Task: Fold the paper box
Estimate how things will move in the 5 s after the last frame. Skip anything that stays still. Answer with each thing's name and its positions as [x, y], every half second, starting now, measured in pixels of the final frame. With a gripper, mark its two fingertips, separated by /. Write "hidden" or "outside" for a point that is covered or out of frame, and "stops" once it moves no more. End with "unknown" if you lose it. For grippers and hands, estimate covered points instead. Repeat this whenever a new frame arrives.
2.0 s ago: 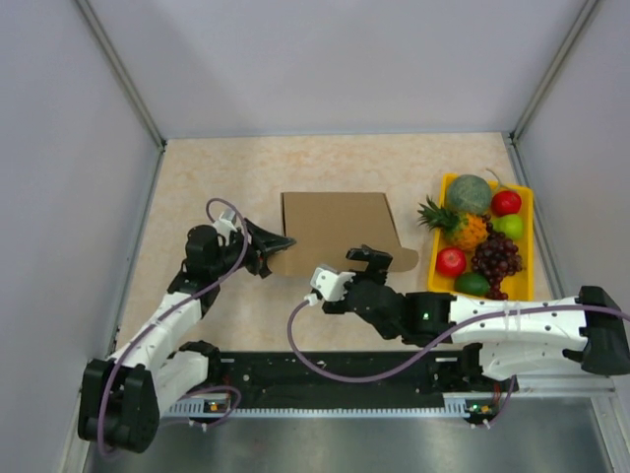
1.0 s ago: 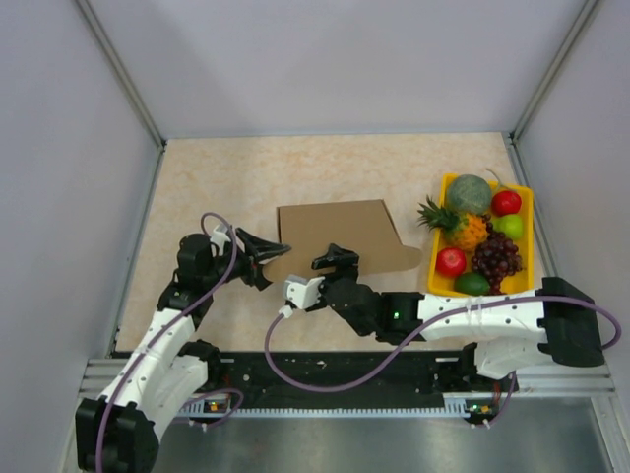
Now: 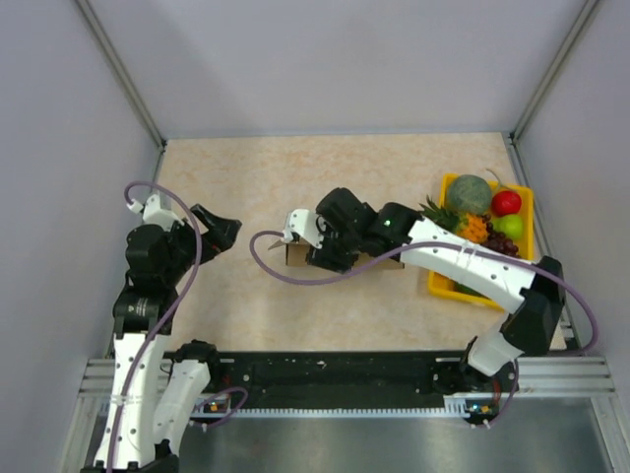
brown cardboard box: [345, 248] [344, 261] [343, 260] [343, 258] [343, 257] stops
robot's left gripper: [212, 235]/[238, 221] [220, 240]/[245, 229] [228, 242]/[252, 234] [230, 240]/[254, 233] [236, 240]/[260, 236] [243, 237]/[264, 238] [259, 225]/[281, 236] [267, 227]/[281, 236] [275, 233]/[282, 238] [273, 232]/[283, 239] [279, 235]/[282, 237]
robot's right gripper: [330, 265]/[335, 241] [329, 267]/[333, 246] [326, 272]/[330, 245] [325, 266]/[329, 234] [324, 254]/[330, 221] [322, 241]/[329, 209] [332, 217]/[355, 191] [408, 244]/[432, 234] [406, 232]/[419, 225] [409, 228]/[422, 222] [407, 228]/[407, 228]

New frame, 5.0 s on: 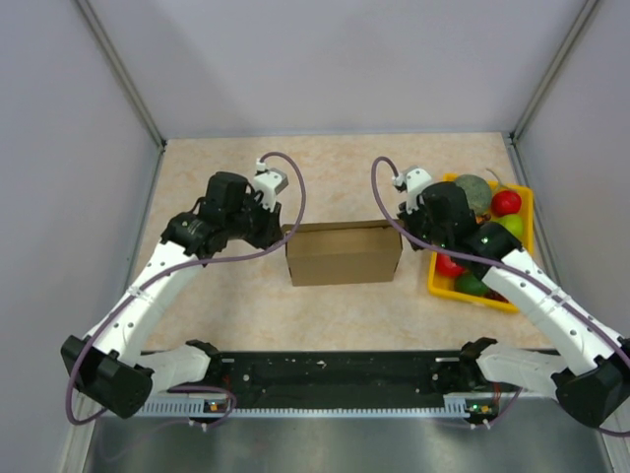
robot's left gripper: [279, 235]/[282, 236] [287, 234]/[287, 234] [290, 236]/[290, 236] [292, 237]/[292, 237] [294, 236]/[294, 236] [298, 235]/[298, 235] [299, 236]/[299, 236] [295, 238]/[295, 238] [293, 239]/[293, 239] stops

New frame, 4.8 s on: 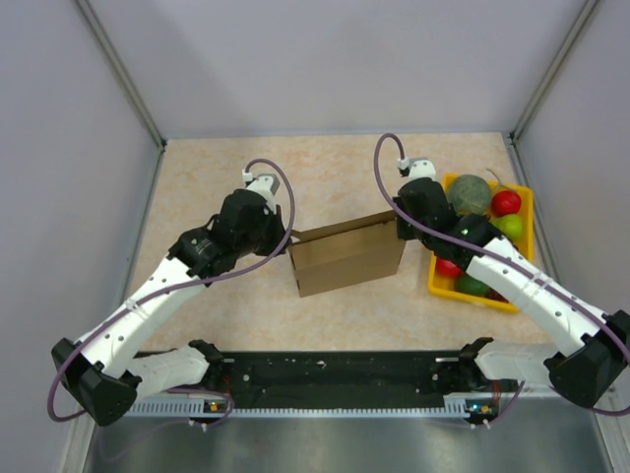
robot's left gripper: [290, 241]/[290, 241] [288, 240]/[288, 240] [289, 241]/[289, 241] [294, 241]/[294, 241] [296, 241]/[296, 241] [296, 242]/[296, 242] [297, 243]/[297, 243] [296, 247]/[296, 247] [296, 249]/[296, 249] [293, 245]/[293, 245] [295, 252]/[296, 252]
robot's right gripper: [400, 220]/[401, 220] [398, 221]/[400, 221] [401, 229]/[401, 229] [390, 234]/[413, 227] [358, 239]/[377, 203] [327, 271]/[322, 232] [328, 269]/[324, 232] [329, 267]/[326, 237] [327, 265]/[326, 240] stops

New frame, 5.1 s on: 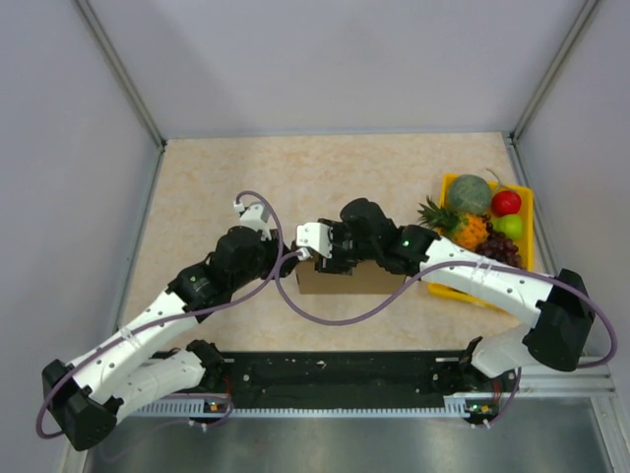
robot's left gripper: [292, 259]/[298, 259] [259, 262]/[287, 260] [276, 231]/[297, 221] [291, 237]/[302, 234] stops
robot's right gripper: [324, 262]/[325, 239] [321, 257]/[324, 235] [319, 255]/[322, 234] [318, 260]/[326, 230] [361, 223]/[395, 204] [411, 214]/[431, 232] [411, 230]/[435, 243] [409, 236]/[419, 234] [408, 242]/[423, 238] [409, 252]/[419, 250] [408, 250]/[411, 249]

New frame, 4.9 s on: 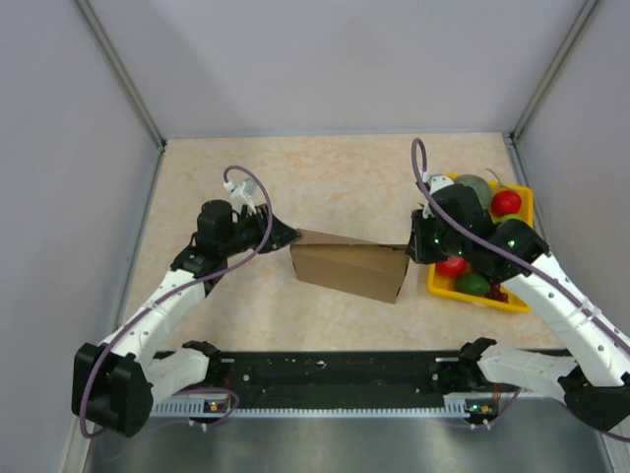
robot's right gripper: [408, 250]/[411, 250] [413, 258]/[422, 257] [412, 261]/[423, 259] [409, 260]/[419, 259] [410, 258]/[412, 257] [412, 247]/[412, 247] [413, 245]/[414, 245] [416, 246]/[416, 246] [417, 245]/[417, 245] [416, 253]/[417, 252] [413, 255]/[434, 253]

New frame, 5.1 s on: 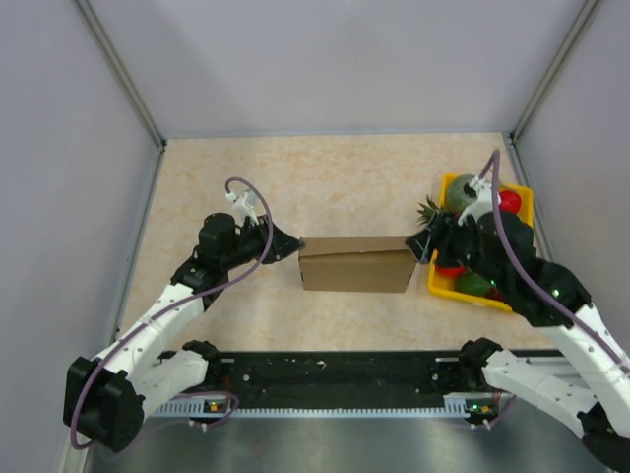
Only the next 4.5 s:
brown cardboard box: [357, 264] [358, 265] [357, 263] [357, 262] [359, 267] [359, 270] [360, 270] [360, 268] [359, 277] [334, 264]
robot's left gripper: [299, 245]/[303, 244] [300, 246]/[304, 246] [298, 250]/[304, 249] [296, 251]/[304, 250] [297, 265]/[312, 267] [301, 279]/[313, 280] [308, 279]/[311, 280] [295, 269]/[301, 270] [269, 285]/[284, 285] [264, 253]/[282, 255]
robot's right gripper: [408, 238]/[428, 238] [405, 251]/[422, 253] [405, 253]/[416, 253] [403, 244]/[415, 247] [410, 246]/[414, 249] [410, 246]/[415, 248] [412, 246]/[418, 248] [412, 252]/[417, 253] [411, 263]/[416, 263] [379, 239]/[388, 245]

